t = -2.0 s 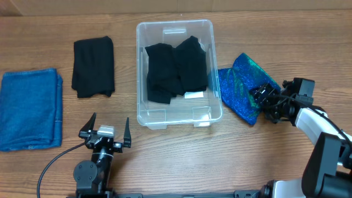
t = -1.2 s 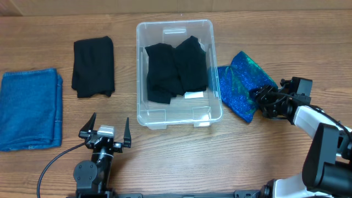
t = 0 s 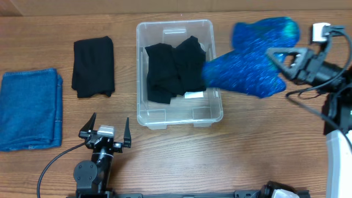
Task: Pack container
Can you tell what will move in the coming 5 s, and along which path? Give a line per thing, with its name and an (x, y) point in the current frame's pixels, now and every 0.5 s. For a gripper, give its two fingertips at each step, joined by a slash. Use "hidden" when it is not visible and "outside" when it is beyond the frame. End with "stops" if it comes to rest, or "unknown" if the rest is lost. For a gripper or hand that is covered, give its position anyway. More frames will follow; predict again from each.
blue sequined cloth: (253, 59) (185, 80) (171, 89) (175, 95) (180, 97) (181, 97) (181, 97) (181, 97) (181, 97) (181, 98) (180, 100)
robot's right gripper: (267, 52)/(267, 52) (180, 76)/(180, 77) (172, 81)/(172, 81) (177, 93)/(188, 96) (194, 69)/(220, 70) (198, 82)/(209, 81) (189, 91)/(197, 89) (170, 73)/(182, 70) (171, 72)/(182, 71) (164, 82)/(175, 81) (152, 92)/(162, 92)

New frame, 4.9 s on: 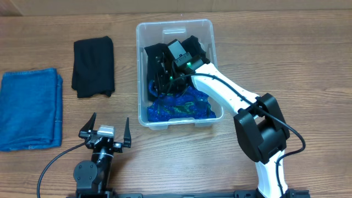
robot's right gripper: (153, 91)/(163, 90) (173, 75)/(188, 73) (182, 100)/(190, 99) (170, 83)/(180, 82) (180, 88)/(191, 87) (188, 113)/(200, 112) (187, 121)/(198, 121) (166, 80)/(179, 80) (168, 85)/(182, 85) (262, 45)/(286, 68) (309, 67)/(321, 95)

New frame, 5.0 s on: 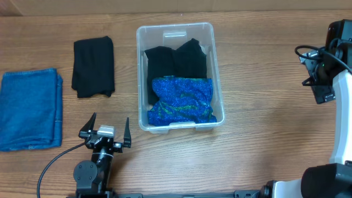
folded black cloth: (93, 67) (93, 67) (93, 67) (93, 67) (93, 67) (93, 67) (93, 67) (87, 67) (86, 66) stops
robot's left gripper: (96, 114)/(126, 119) (96, 114)/(126, 119) (96, 114)/(127, 118) (74, 103)/(109, 102) (62, 63)/(96, 62) (77, 58)/(106, 57) (91, 70)/(117, 69) (70, 77)/(96, 75) (90, 63)/(115, 69) (78, 63)/(103, 68) (80, 64)/(103, 71)

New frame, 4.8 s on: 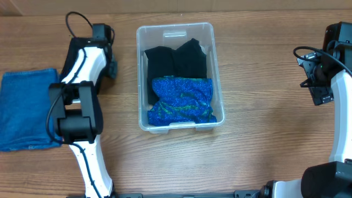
folded black cloth: (84, 65) (83, 65) (82, 65) (75, 51) (82, 32) (125, 35) (168, 39) (178, 43) (177, 45) (177, 49) (178, 54)
robot's left gripper: (81, 66)/(105, 73) (73, 65)/(97, 71) (81, 68)/(91, 70) (82, 67)/(84, 67) (80, 24)/(83, 23) (167, 30)/(170, 31) (181, 39)/(182, 42) (175, 50)/(176, 54) (176, 41)/(184, 57) (189, 18)/(191, 19) (185, 42)/(185, 42)

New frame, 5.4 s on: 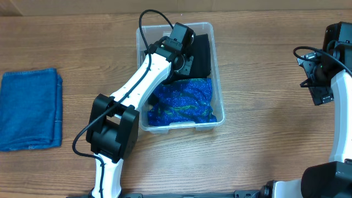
robot's left gripper: (182, 65)/(182, 65) (179, 50)/(179, 50) (173, 70)/(173, 70) (152, 57)/(153, 57) (159, 67)/(161, 67) (170, 38)/(171, 38) (187, 46)/(188, 47) (202, 50)/(214, 55) (170, 33)/(192, 41) (55, 50)/(89, 41) (1, 101)/(15, 71)

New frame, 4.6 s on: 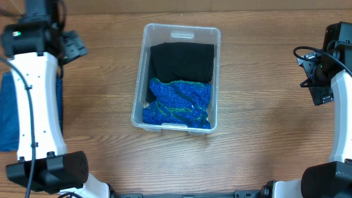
folded blue jeans: (30, 109) (30, 109) (30, 109) (31, 109) (51, 98) (82, 81) (82, 81) (82, 81) (82, 81) (82, 81) (71, 66)
robot's left gripper: (42, 70)/(71, 53) outside/(4, 77) (25, 105)/(25, 105) (41, 108)/(41, 108) (84, 82)/(84, 82) (88, 54)/(111, 44) (44, 72)/(64, 62) (47, 86)/(63, 74) (52, 97)/(67, 84) (57, 94)/(70, 81) (65, 89)/(69, 85)

